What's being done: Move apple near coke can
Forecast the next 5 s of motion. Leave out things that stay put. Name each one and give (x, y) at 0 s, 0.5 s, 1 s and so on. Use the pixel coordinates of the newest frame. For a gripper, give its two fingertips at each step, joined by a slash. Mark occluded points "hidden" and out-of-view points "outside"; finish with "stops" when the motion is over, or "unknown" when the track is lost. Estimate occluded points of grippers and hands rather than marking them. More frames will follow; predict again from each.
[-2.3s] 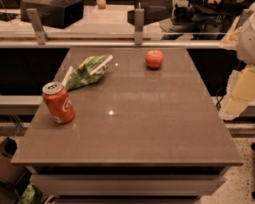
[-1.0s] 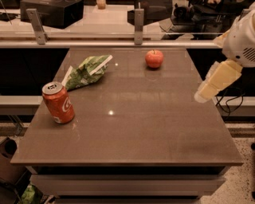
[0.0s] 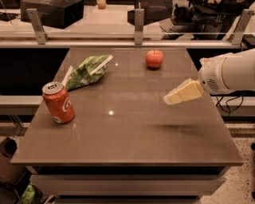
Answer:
robot gripper: (167, 100)/(202, 61) (165, 96)/(201, 57) (159, 89)/(194, 54) (154, 84)/(187, 55) (151, 80)/(182, 55) (148, 75)/(179, 51) (143, 71)/(173, 47) (142, 69)/(170, 48) (141, 67)/(166, 48) (140, 67)/(162, 52) (140, 66)/(154, 54)

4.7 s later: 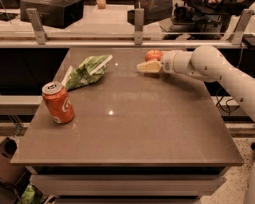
red apple: (154, 59) (151, 59) (149, 58) (148, 58) (147, 58) (148, 59) (149, 60) (141, 69) (132, 75) (122, 81) (113, 88)
robot gripper: (139, 68)/(160, 53) (140, 66)/(151, 54) (140, 65)/(148, 55) (139, 64)/(147, 54) (139, 64)/(146, 54) (139, 66)/(147, 55) (140, 68)/(148, 56) (133, 78)/(140, 64) (123, 85)/(131, 70) (114, 92)/(122, 75) (104, 99)/(114, 82)

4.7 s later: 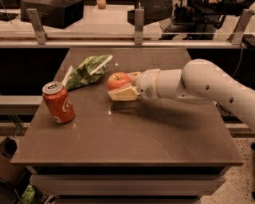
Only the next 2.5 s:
red apple: (119, 83) (110, 90) (102, 98) (95, 103) (93, 104) (92, 105)
robot gripper: (110, 94)/(119, 77) (101, 102)/(111, 84) (92, 109)/(102, 91) (86, 115)/(96, 96) (84, 116)/(94, 98) (82, 117)/(92, 99)

